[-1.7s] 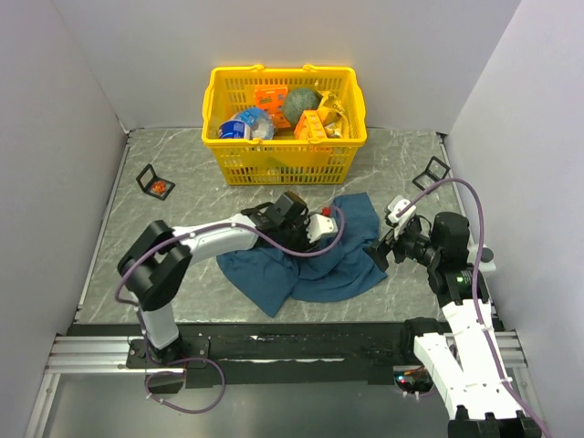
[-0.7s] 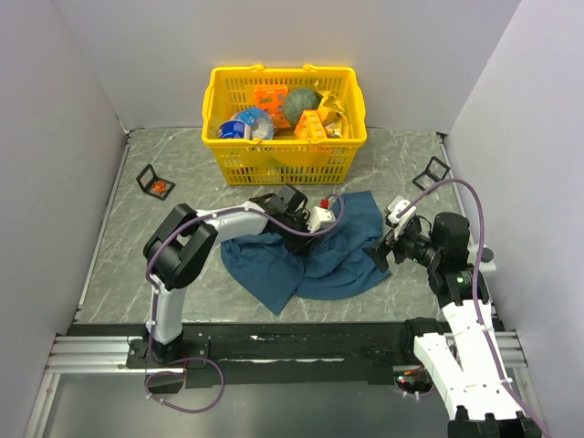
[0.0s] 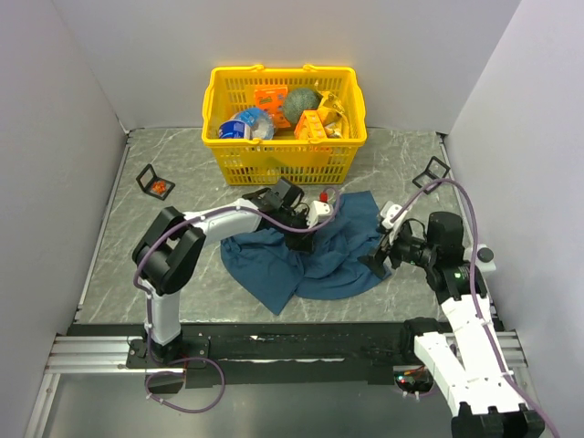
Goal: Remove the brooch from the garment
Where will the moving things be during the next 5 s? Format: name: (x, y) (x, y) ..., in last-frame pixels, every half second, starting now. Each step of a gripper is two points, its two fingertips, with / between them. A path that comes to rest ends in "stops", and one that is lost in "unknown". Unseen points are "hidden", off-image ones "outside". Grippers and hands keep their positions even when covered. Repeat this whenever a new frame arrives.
small gold brooch: hidden (308, 248) hidden hidden hidden (296, 244) (295, 244) (298, 243) (300, 239) stops
robot's left gripper: (312, 252)/(312, 252) (285, 240)/(287, 244) (270, 245)/(272, 248) (268, 240)/(270, 244) (267, 240)/(270, 243) (272, 232)/(274, 237) (294, 220)/(296, 226) (297, 234)/(298, 238) (295, 239)/(297, 244) (299, 234)/(301, 238) (300, 232)/(302, 235)
robot's right gripper: (357, 257)/(374, 231) (324, 260)/(331, 230) (306, 251)/(315, 226) (313, 259)/(321, 235) (316, 252)/(316, 252) (312, 240)/(312, 240) (311, 243)/(311, 243) (314, 242)/(314, 241) (317, 237)/(317, 236) stops

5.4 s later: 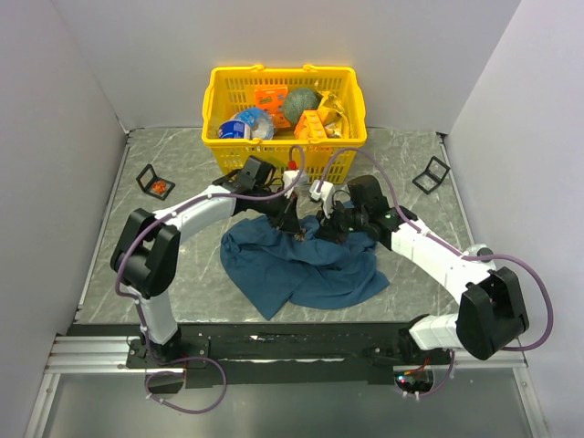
small gold brooch: (300, 235) (301, 229) (303, 221) stops
robot's left gripper: (302, 233)/(302, 233) (301, 223)/(301, 223) (300, 217)/(300, 217) (302, 216)/(302, 216) (303, 217)/(303, 217) stops
robot's right gripper: (316, 234)/(317, 233) (321, 225)/(328, 211) (314, 213)/(321, 202) (310, 220)/(313, 212) (308, 222)/(308, 220) (307, 224)/(308, 221) (307, 224)/(308, 221) (308, 220)/(309, 218) (308, 223)/(308, 218) (307, 223)/(308, 221) (310, 223)/(310, 223)

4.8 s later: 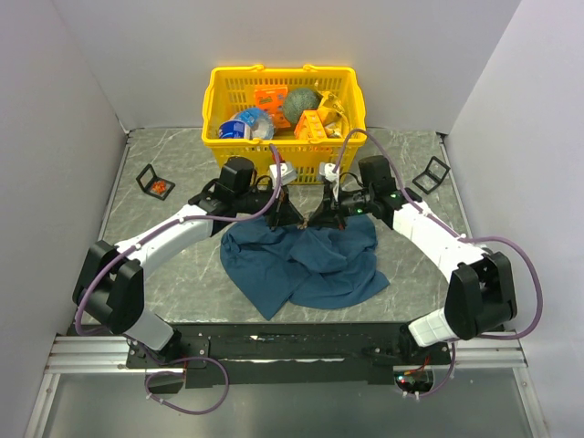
small gold brooch: (304, 223) (310, 217) (316, 213) (317, 206) hidden hidden hidden (328, 214) (331, 221) (351, 261) (343, 261)
robot's left gripper: (303, 221)/(303, 221) (302, 215)/(307, 227) (299, 222)/(306, 237) (313, 240)/(313, 241) (314, 241)/(314, 241) (310, 227)/(310, 227) (305, 218)/(305, 218) (300, 211)/(300, 211) (297, 206)/(300, 210) (300, 213)/(305, 227) (320, 235)/(321, 253)
robot's right gripper: (308, 223)/(308, 223) (315, 219)/(315, 219) (322, 215)/(322, 215) (324, 209)/(324, 209) (328, 204)/(328, 204) (338, 199)/(338, 199) (342, 204)/(342, 204) (342, 211)/(342, 211) (346, 228)/(346, 228) (353, 258)/(353, 258) (341, 259)/(341, 259)

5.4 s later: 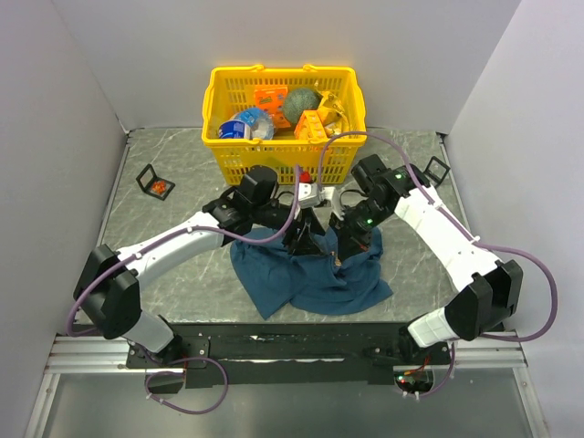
robot's left gripper: (324, 234)/(325, 253) (328, 233)/(327, 253) (325, 243)/(323, 263) (323, 243)/(321, 262) (328, 251)/(325, 265) (330, 253)/(328, 264) (332, 254)/(331, 262) (334, 252)/(331, 266) (338, 253)/(334, 268) (336, 265)/(336, 265) (342, 263)/(342, 263)
robot's right gripper: (339, 259)/(339, 259) (341, 260)/(341, 260) (342, 263)/(342, 263) (340, 263)/(340, 263) (339, 262)/(339, 262) (340, 262)/(340, 262) (342, 261)/(342, 261) (344, 264)/(344, 264) (343, 266)/(343, 266) (342, 263)/(342, 263) (346, 255)/(348, 239)

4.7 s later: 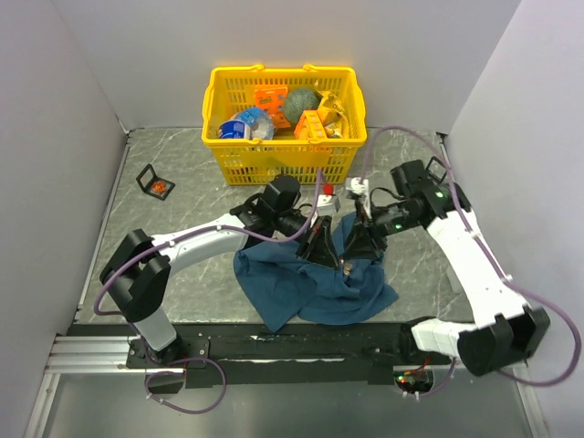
small gold brooch: (347, 268) (349, 256) (348, 241) (348, 232) stops
robot's left gripper: (340, 268)/(340, 268) (342, 256)/(342, 256) (343, 239)/(343, 239) (342, 231)/(342, 231) stops
robot's right gripper: (343, 257)/(344, 246) (345, 248)/(348, 234) (350, 240)/(352, 231) (349, 242)/(350, 234) (349, 237)/(350, 232) (352, 228)/(353, 223) (350, 226)/(351, 221) (347, 227)/(347, 222) stops

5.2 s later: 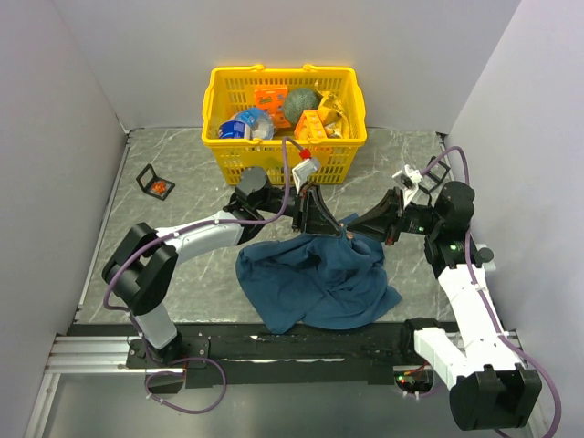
small gold brooch: (349, 235) (350, 228) (349, 230) (349, 230) (350, 230) (350, 230) (350, 230) (350, 229) (350, 227) (350, 223) (358, 213)
robot's left gripper: (343, 232)/(343, 233) (344, 229)/(342, 237) (351, 227)/(352, 234) (350, 229)/(351, 233) (349, 227)/(350, 232) (348, 229)/(348, 230) (348, 230)/(348, 231) (350, 227)/(350, 228) (344, 220)/(347, 227) (328, 204)/(332, 214) (339, 218)/(343, 230)
robot's right gripper: (348, 225)/(348, 225) (345, 220)/(345, 220) (346, 219)/(346, 219) (346, 220)/(346, 220) (347, 219)/(347, 219) (347, 220)/(347, 220) (348, 221)/(348, 221) (349, 219)/(349, 219) (350, 219)/(350, 219) (350, 220)/(350, 220) (362, 210)/(362, 210)

